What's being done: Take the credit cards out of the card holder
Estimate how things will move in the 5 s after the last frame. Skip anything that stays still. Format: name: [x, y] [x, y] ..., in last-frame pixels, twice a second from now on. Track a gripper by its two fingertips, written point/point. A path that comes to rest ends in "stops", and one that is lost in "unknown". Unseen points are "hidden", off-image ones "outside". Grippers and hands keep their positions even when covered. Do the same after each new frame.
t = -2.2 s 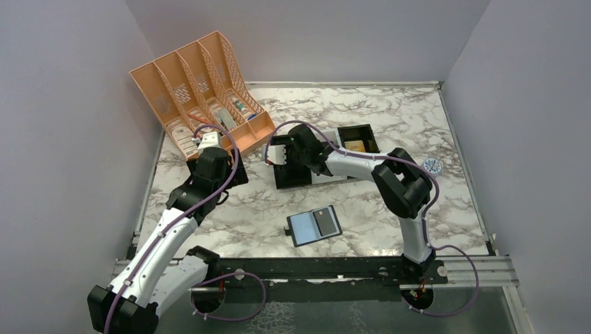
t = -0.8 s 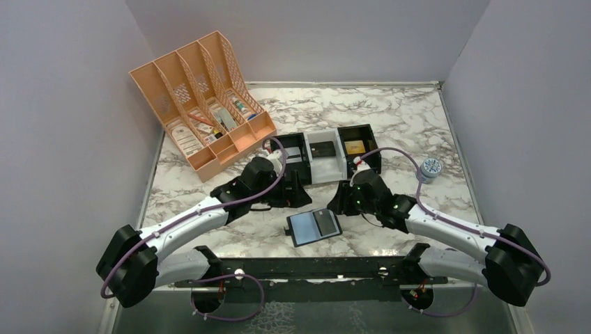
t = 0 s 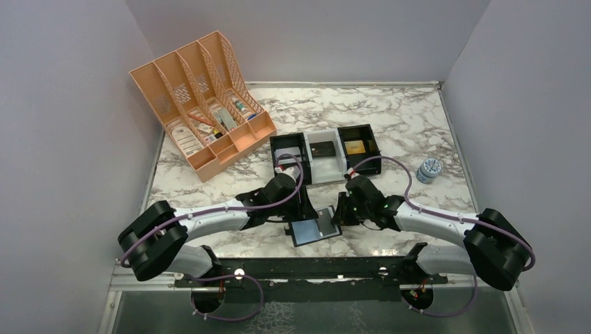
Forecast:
robot's right gripper: [332, 221]/[335, 221] [330, 222]/[333, 222] [329, 222]/[332, 222] [329, 223]/[331, 223] [326, 218]/[330, 218] [320, 223]/[323, 223] [322, 223]/[325, 223] [327, 218]/[330, 217] [327, 222]/[330, 222] stops

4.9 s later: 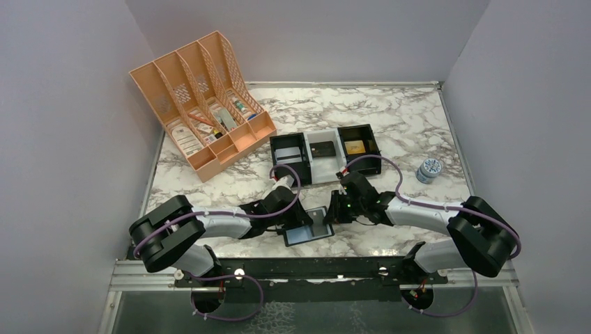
black credit card: [318, 222] [317, 223] [317, 223] [317, 223] [316, 224] [315, 224] [314, 225] [312, 225] stops

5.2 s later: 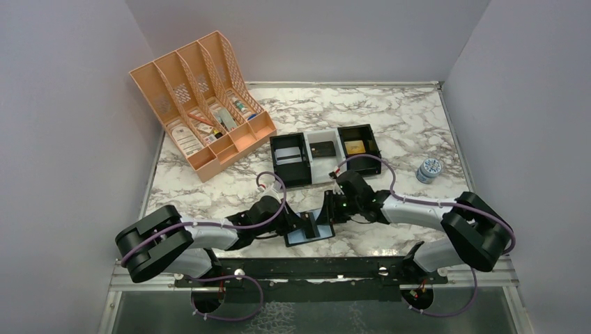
black credit card: [308, 225] [308, 224] [308, 224] [308, 224] [307, 223] [303, 221] [301, 219] [299, 208] [297, 197] [301, 193] [306, 193]
robot's left gripper: [307, 223]/[307, 223] [307, 222]/[307, 222] [306, 222]/[306, 222] [306, 223]/[307, 223] [305, 221]/[305, 221] [301, 219]/[301, 219] [299, 217]/[299, 217] [295, 194]/[295, 194] [290, 190]/[290, 190] [297, 189]/[297, 189] [303, 192]/[303, 192]
robot's right gripper: [317, 222]/[321, 222] [316, 217]/[321, 216] [310, 220]/[316, 219] [312, 224]/[317, 224] [316, 221]/[320, 221] [312, 212]/[321, 211] [327, 210]/[337, 206] [328, 201]/[343, 195] [317, 202]/[327, 195] [318, 202]/[323, 196] [316, 200]/[320, 195]

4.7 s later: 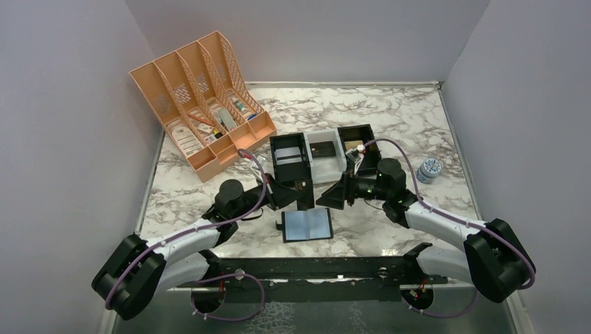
black credit card: [304, 194] [307, 193] [309, 193] [309, 194] [309, 194] [312, 190] [316, 184] [319, 178] [329, 153] [323, 153] [323, 152]
robot's left gripper: [302, 193]/[302, 193] [304, 191]/[304, 191] [305, 191]/[305, 191] [306, 191]/[306, 191] [306, 191]/[306, 191] [305, 192]/[306, 192] [301, 189]/[306, 196] [286, 193]/[300, 195] [272, 191]/[291, 191] [269, 193]/[289, 192] [263, 194]/[284, 193]
robot's right gripper: [317, 201]/[321, 195] [315, 199]/[317, 195] [313, 195]/[314, 192] [313, 194]/[313, 193] [310, 193]/[310, 193] [310, 194]/[310, 194] [312, 193]/[312, 193] [320, 177]/[321, 177] [335, 153]/[336, 152] [324, 150]/[325, 149] [322, 145]/[323, 144]

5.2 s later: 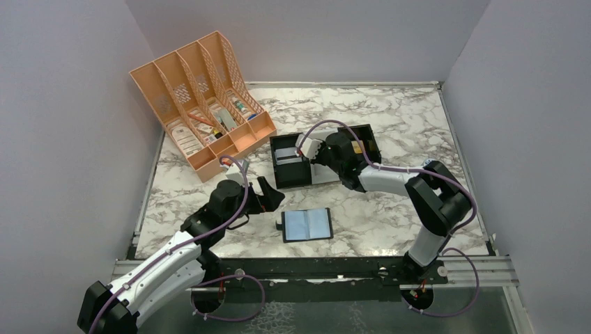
robot's left gripper: [262, 196]/[283, 194] [262, 196]/[284, 194] [262, 194]/[284, 193] [262, 194]/[284, 193] [270, 193]/[290, 193] [279, 206]/[297, 207] [283, 225]/[300, 227] [290, 230]/[296, 230] [292, 229]/[295, 229] [290, 227]/[300, 226] [298, 218]/[303, 217]
robot's right gripper: [320, 145]/[321, 144] [320, 147]/[321, 145] [320, 154]/[322, 147] [318, 151]/[322, 142] [319, 158]/[334, 148] [323, 212]/[329, 211] [325, 225]/[330, 224] [323, 225]/[323, 225] [322, 215]/[323, 215] [319, 219]/[319, 219] [318, 225]/[319, 225]

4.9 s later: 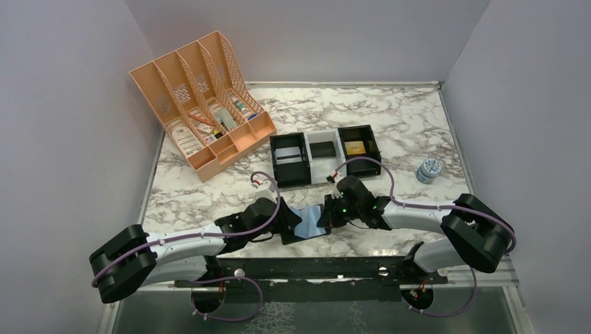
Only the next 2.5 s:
robot's left gripper: [296, 219]/[301, 218] [302, 218]/[302, 218] [302, 222]/[302, 222] [282, 215]/[306, 218] [266, 187]/[293, 188] [231, 155]/[258, 150]
robot's right gripper: [317, 225]/[318, 225] [322, 227]/[323, 226] [324, 225]/[325, 225] [327, 207]/[338, 205] [342, 169]/[367, 165] [369, 128]/[395, 133]

